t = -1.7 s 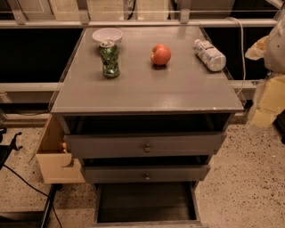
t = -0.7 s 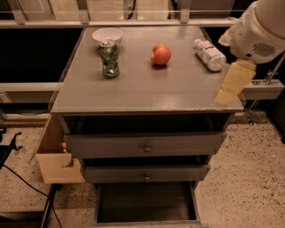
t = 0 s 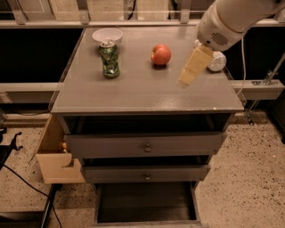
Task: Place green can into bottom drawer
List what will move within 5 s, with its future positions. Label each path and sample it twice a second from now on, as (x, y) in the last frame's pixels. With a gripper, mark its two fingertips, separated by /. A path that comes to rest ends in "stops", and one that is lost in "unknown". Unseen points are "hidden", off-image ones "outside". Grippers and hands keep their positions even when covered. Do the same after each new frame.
robot gripper: (181, 85)/(197, 32) (150, 76)/(167, 28) (141, 73)/(158, 28) (139, 72)/(157, 30) (131, 69)/(151, 32) (126, 66)/(145, 31) (118, 66)/(137, 32) (110, 68)/(129, 35) (105, 72)/(122, 40) (101, 74)/(116, 43) (99, 72)/(112, 45)

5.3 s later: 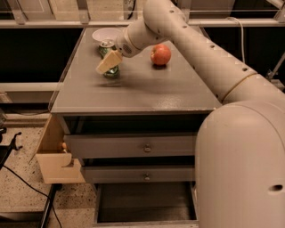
green soda can: (110, 59) (109, 58) (108, 58) (108, 55) (109, 51) (111, 50) (112, 52) (117, 56) (119, 54) (124, 55) (132, 65)
robot gripper: (98, 71)/(110, 47) (98, 68)/(108, 49) (99, 65)/(106, 51) (100, 62)/(105, 51) (100, 58)/(106, 46) (101, 58)/(108, 45) (102, 61)/(109, 46) (106, 67)/(114, 49) (108, 66)/(116, 46) (112, 69)/(121, 46) (118, 81)/(128, 54)

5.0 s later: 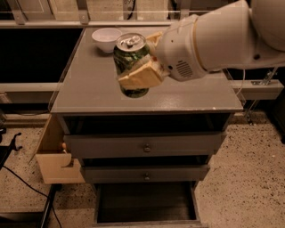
green soda can: (132, 65) (145, 84) (146, 98) (148, 122) (152, 154) (152, 162) (152, 171) (152, 180) (151, 190) (149, 196) (147, 199)
robot gripper: (118, 81)/(128, 54) (129, 99)/(140, 70) (130, 113)/(140, 83) (133, 138)/(142, 106) (138, 167)/(147, 138) (139, 177)/(148, 147) (139, 186)/(148, 155) (141, 194)/(149, 166) (142, 204)/(147, 176) (140, 209)/(145, 184) (139, 212)/(144, 188)

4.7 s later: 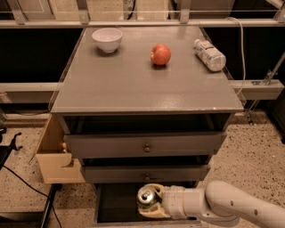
green soda can: (147, 198) (147, 200) (150, 202) (152, 203) (153, 204) (152, 204) (150, 204) (149, 204) (149, 202) (147, 200) (144, 198)
robot gripper: (139, 212)/(144, 187) (140, 212)/(145, 188) (142, 213)/(147, 191) (145, 214)/(149, 193) (145, 214)/(150, 194) (144, 214)/(149, 194) (143, 213)/(147, 194) (143, 213)/(146, 194) (142, 211)/(146, 193) (141, 209)/(145, 192) (139, 208)/(142, 191)

